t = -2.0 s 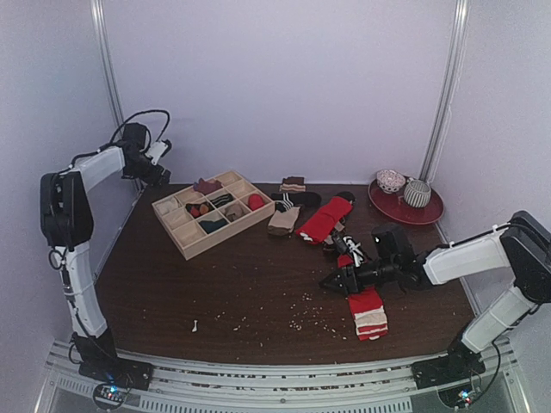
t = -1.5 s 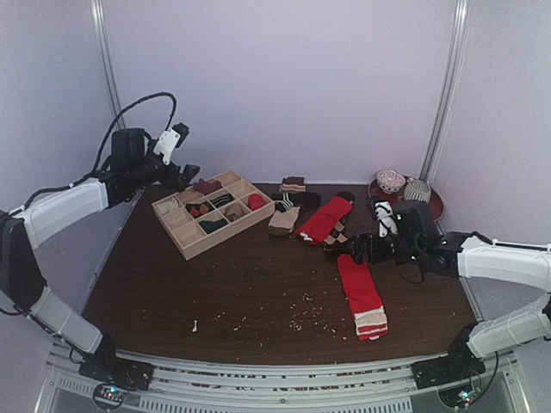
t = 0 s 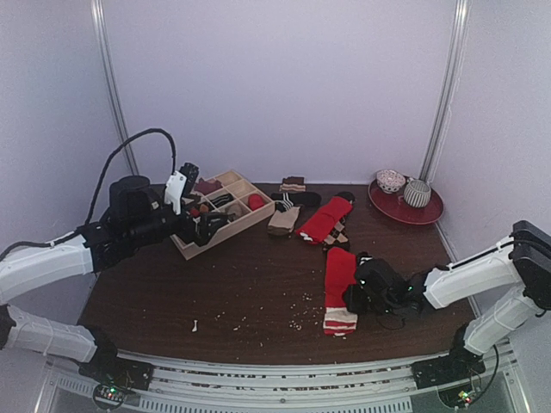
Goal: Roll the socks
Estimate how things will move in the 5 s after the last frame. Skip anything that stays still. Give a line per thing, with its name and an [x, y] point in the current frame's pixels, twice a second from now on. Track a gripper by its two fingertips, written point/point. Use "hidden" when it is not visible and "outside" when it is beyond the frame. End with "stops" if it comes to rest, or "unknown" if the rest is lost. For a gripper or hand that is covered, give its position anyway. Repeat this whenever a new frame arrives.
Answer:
red sock with striped cream end: [341, 292] [300, 283] [296, 281] [295, 281] [295, 281] [310, 284] [319, 300] stops
left gripper: [215, 231]/[229, 217] [214, 239]/[227, 224] [214, 239]/[227, 224] [213, 241]/[226, 226] [213, 243]/[227, 229] [220, 255]/[234, 243] [255, 315]/[264, 311] [275, 334]/[282, 328] [285, 333]/[291, 324] [293, 327]/[296, 321] [289, 329]/[293, 325]
right gripper: [343, 296]/[348, 308] [296, 302]/[302, 315] [274, 315]/[286, 330] [253, 322]/[266, 336] [256, 318]/[267, 332] [288, 315]/[300, 328] [305, 330]/[308, 333] [307, 324]/[311, 328] [307, 324]/[311, 328] [308, 324]/[312, 327] [315, 304]/[321, 311]

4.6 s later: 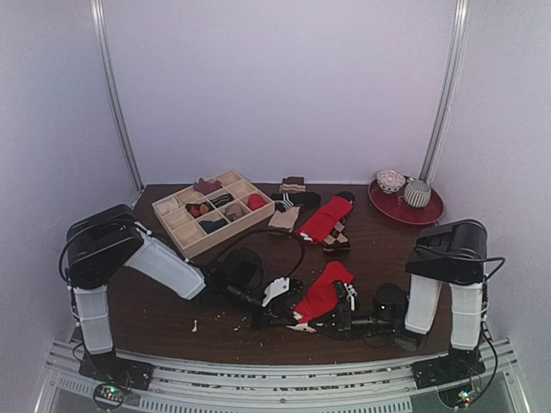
red sock with striped cream end: [321, 298] [320, 301] [320, 301] [320, 301] [321, 301] [324, 301] [330, 303] [337, 305] [337, 306] [328, 307] [309, 309]
left gripper: [294, 326]/[297, 321] [288, 329]/[293, 326] [288, 330]/[293, 326] [288, 330]/[293, 326] [288, 330]/[293, 326] [288, 328]/[293, 325] [290, 327]/[298, 321] [296, 337]/[303, 327] [305, 334]/[311, 326] [302, 338]/[306, 335] [290, 344]/[293, 340]
right gripper: [308, 324]/[312, 327] [316, 301]/[323, 308] [329, 341]/[341, 357] [306, 342]/[324, 360] [301, 335]/[316, 355] [302, 333]/[314, 350] [312, 332]/[317, 337] [319, 333]/[322, 337] [319, 334]/[323, 338] [316, 337]/[320, 341] [305, 342]/[313, 348]

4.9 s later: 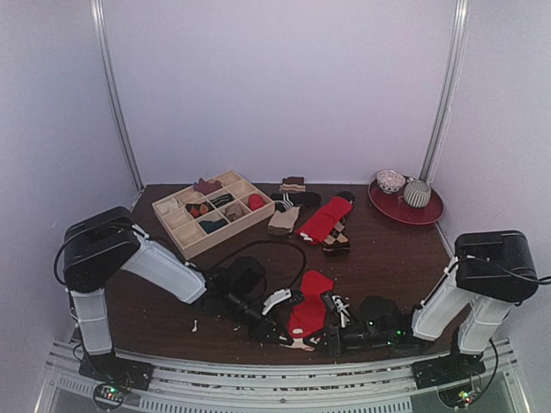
red sock with striped cream end: [309, 309] [310, 308] [311, 307] [312, 308] [319, 307] [320, 310] [322, 313] [321, 315] [309, 314] [304, 314] [303, 315]
left gripper: [289, 344]/[293, 340] [291, 344]/[295, 339] [293, 343]/[297, 339] [294, 343]/[298, 339] [292, 332]/[299, 326] [287, 347]/[294, 339] [292, 349]/[299, 337] [296, 346]/[301, 341] [288, 346]/[293, 342] [283, 346]/[288, 342] [284, 343]/[290, 339]
right gripper: [304, 341]/[308, 345] [309, 345]/[327, 356] [311, 348]/[321, 359] [308, 345]/[320, 357] [310, 342]/[316, 347] [310, 343]/[314, 347] [308, 346]/[313, 350] [311, 350]/[316, 354] [309, 353]/[317, 362] [304, 354]/[314, 369] [300, 353]/[309, 368]

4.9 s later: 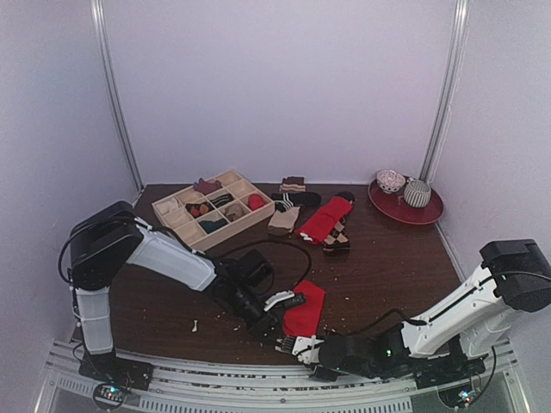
left gripper: [283, 346]/[288, 342] [288, 333]/[295, 329] [289, 334]/[295, 328] [283, 350]/[289, 341] [279, 351]/[286, 344] [280, 347]/[286, 343] [284, 347]/[290, 343] [290, 347]/[295, 342] [290, 344]/[294, 339] stops
right gripper: [300, 354]/[309, 371] [301, 350]/[307, 359] [302, 347]/[306, 351] [301, 347]/[305, 351] [299, 348]/[304, 352] [299, 348]/[303, 352] [299, 348]/[304, 352] [300, 348]/[305, 353] [308, 345]/[316, 354] [306, 345]/[316, 357] [302, 346]/[313, 360]

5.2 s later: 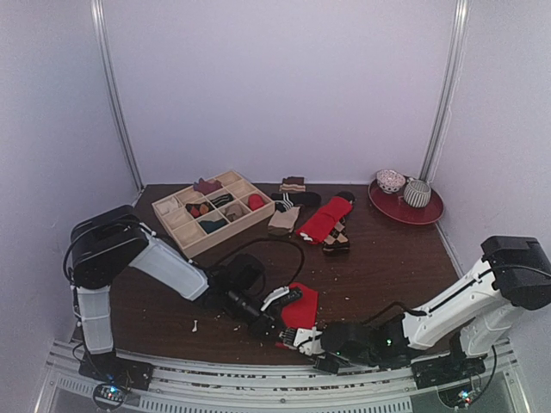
red sock with striped cream end: [298, 315] [295, 314] [288, 317] [286, 319] [287, 318] [286, 318] [284, 319] [278, 318] [270, 317] stops
left gripper: [287, 342]/[291, 338] [276, 342]/[281, 337] [270, 347]/[276, 340] [272, 350]/[277, 342] [279, 345]/[283, 340] [279, 343]/[284, 339] [278, 344]/[282, 339] [266, 344]/[271, 340] [251, 345]/[257, 339] [257, 344]/[263, 337] [259, 340]/[264, 335]
right gripper: [300, 347]/[313, 361] [295, 344]/[301, 348] [289, 346]/[294, 349] [292, 343]/[299, 348] [306, 335]/[320, 344] [304, 341]/[322, 354] [299, 343]/[313, 358] [290, 341]/[301, 352] [278, 339]/[283, 343] [275, 340]/[280, 343] [279, 339]/[286, 345]

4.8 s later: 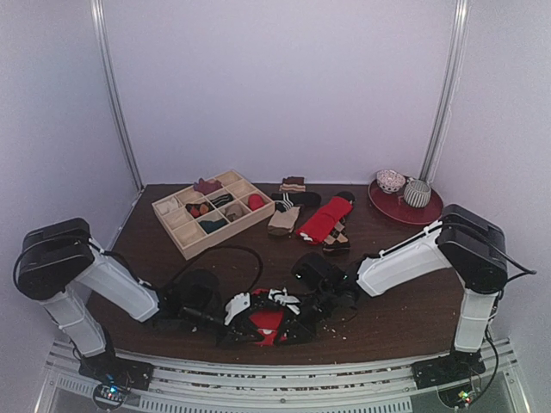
red sock with striped cream end: [268, 317] [263, 316] [260, 316] [259, 316] [255, 316] [250, 313] [250, 314] [249, 313] [248, 314] [247, 317] [246, 320]
left gripper: [258, 342]/[263, 336] [259, 337]/[264, 332] [260, 335]/[264, 330] [260, 335]/[264, 330] [258, 336]/[262, 331] [246, 333]/[254, 324] [246, 318]/[254, 308] [248, 317]/[255, 308] [245, 320]/[253, 311] [235, 329]/[243, 321] [231, 341]/[240, 333]
right gripper: [275, 341]/[280, 344] [284, 338]/[295, 347] [284, 336]/[300, 348] [277, 335]/[294, 347] [271, 333]/[290, 346] [265, 329]/[284, 343] [265, 329]/[284, 342] [257, 328]/[273, 339] [253, 329]/[265, 337] [254, 332]/[262, 337] [254, 334]/[260, 337]

